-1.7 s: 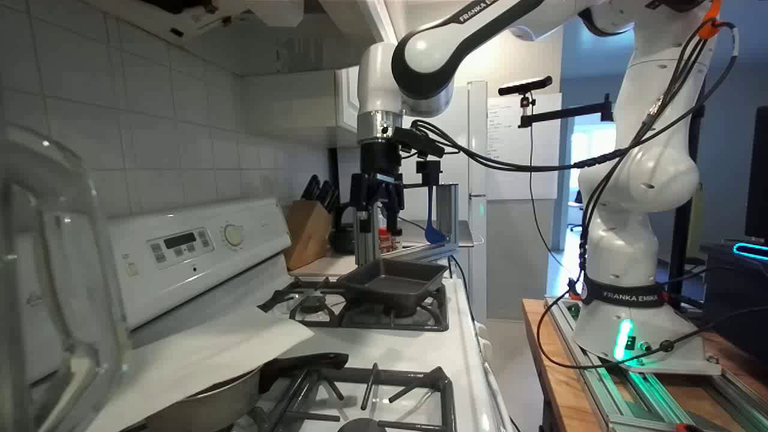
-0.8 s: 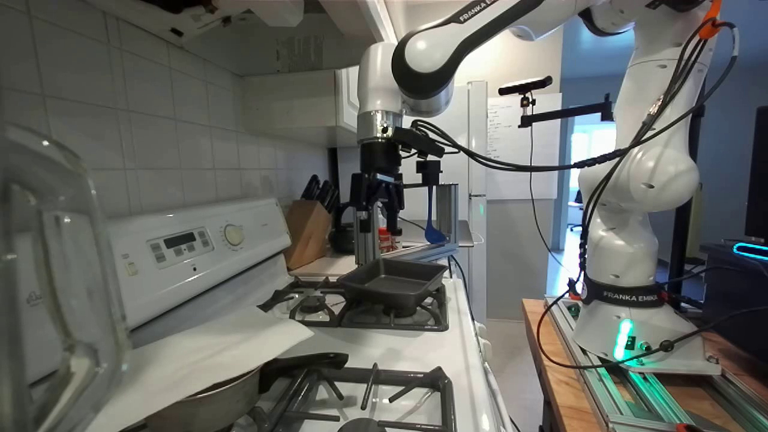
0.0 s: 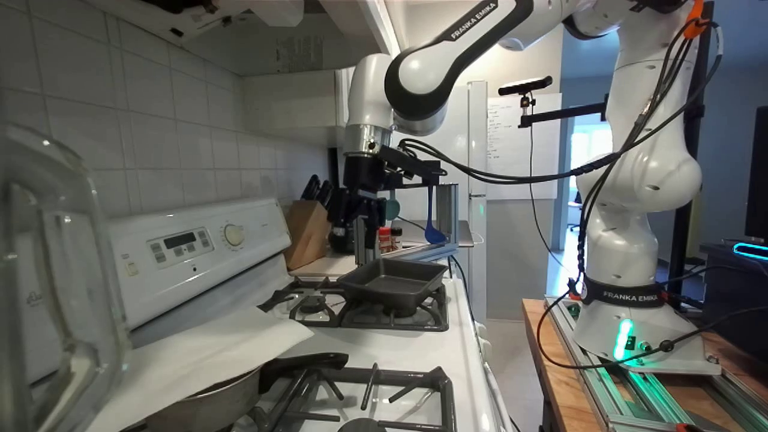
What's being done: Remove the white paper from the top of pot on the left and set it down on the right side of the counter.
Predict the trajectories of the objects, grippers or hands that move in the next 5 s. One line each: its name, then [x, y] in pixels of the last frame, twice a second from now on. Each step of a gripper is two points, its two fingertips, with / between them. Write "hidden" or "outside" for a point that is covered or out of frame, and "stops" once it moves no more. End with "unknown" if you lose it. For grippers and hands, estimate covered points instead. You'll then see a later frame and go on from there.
white paper sheet: [192, 364] [192, 364] [192, 364] [192, 363] [193, 358] [194, 353] [214, 335] [280, 300] [328, 274] [354, 257] [375, 244]
gripper: [369, 248]/[342, 249] [339, 279]/[308, 281] [322, 305]/[287, 306] [312, 328]/[286, 331] [297, 338]/[291, 339] [284, 318]/[283, 318] [312, 282]/[312, 282] [357, 259]/[357, 259] [374, 228]/[374, 228] [384, 210]/[383, 210] [416, 216]/[415, 216]

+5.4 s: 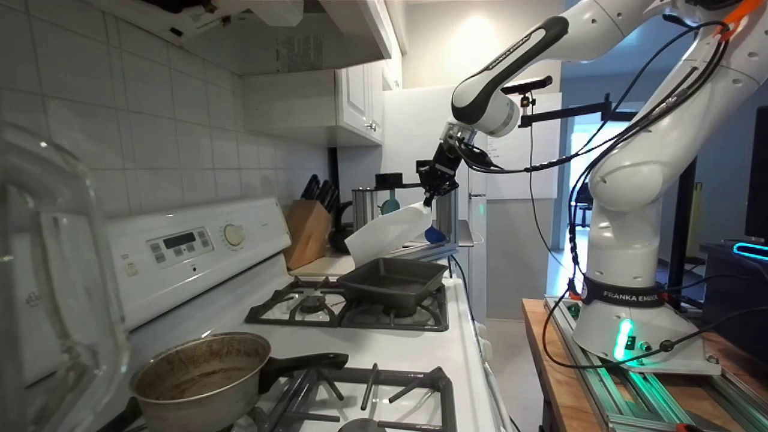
white paper sheet: [386, 233] [409, 223] [418, 223] [427, 224] [429, 232] [430, 243] [427, 245] [422, 243] [419, 241] [415, 239] [410, 237]
gripper: [426, 206]/[426, 206] [428, 188]/[428, 188] [425, 174]/[425, 174] [418, 183]/[418, 183] [411, 213]/[411, 213] [414, 228]/[413, 228] [405, 225]/[404, 226] [398, 228]/[398, 228] [394, 227]/[394, 227] [385, 221]/[385, 221] [374, 220]/[374, 221]

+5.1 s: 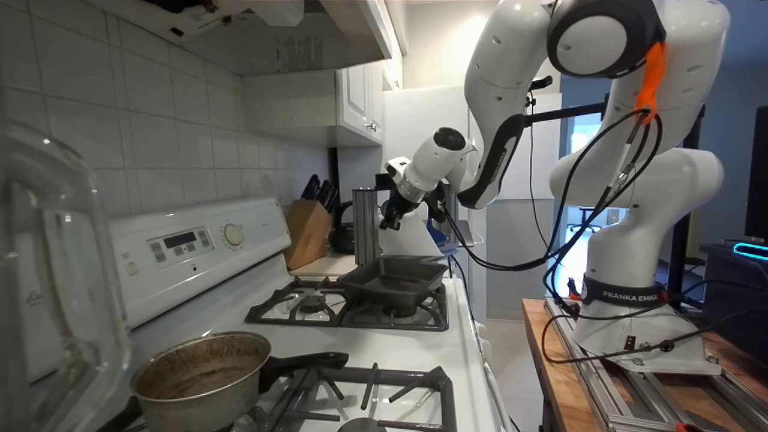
white paper sheet: [409, 236] [414, 243] [417, 245] stops
gripper: [381, 228]/[381, 228] [411, 255]/[411, 255] [413, 256]/[413, 256] [403, 247]/[403, 248] [401, 246]/[401, 246] [398, 245]/[398, 245] [397, 251]/[396, 251] [391, 254]/[391, 254] [392, 255]/[392, 255] [396, 254]/[392, 255] [402, 249]/[387, 256]

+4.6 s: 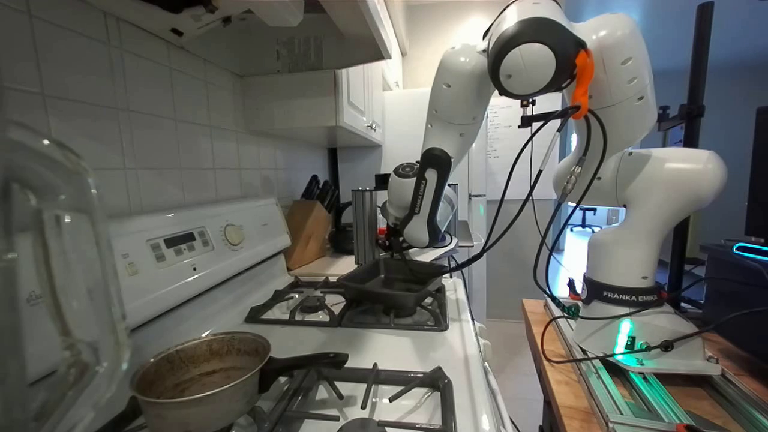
gripper: [397, 253]/[391, 255] [400, 248]/[383, 256] [394, 247]/[373, 257] [393, 247]/[373, 256] [413, 240]/[392, 250] [432, 230]/[413, 239] [441, 237]/[425, 244] [443, 251]/[438, 254] [440, 259]/[440, 259] [439, 262]/[438, 262] [435, 264]/[435, 264]

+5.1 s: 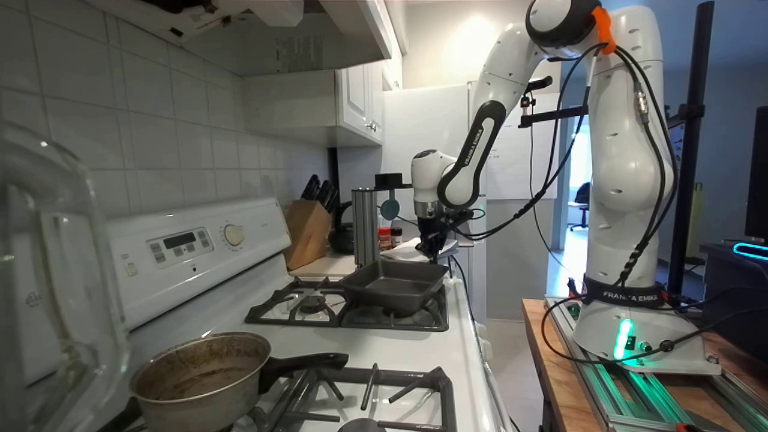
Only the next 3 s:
gripper: [433, 264]/[433, 264] [424, 263]/[424, 263] [421, 262]/[420, 262] [430, 268]/[430, 268] [433, 239]/[430, 240] [434, 220]/[423, 224] [446, 204]/[433, 208]

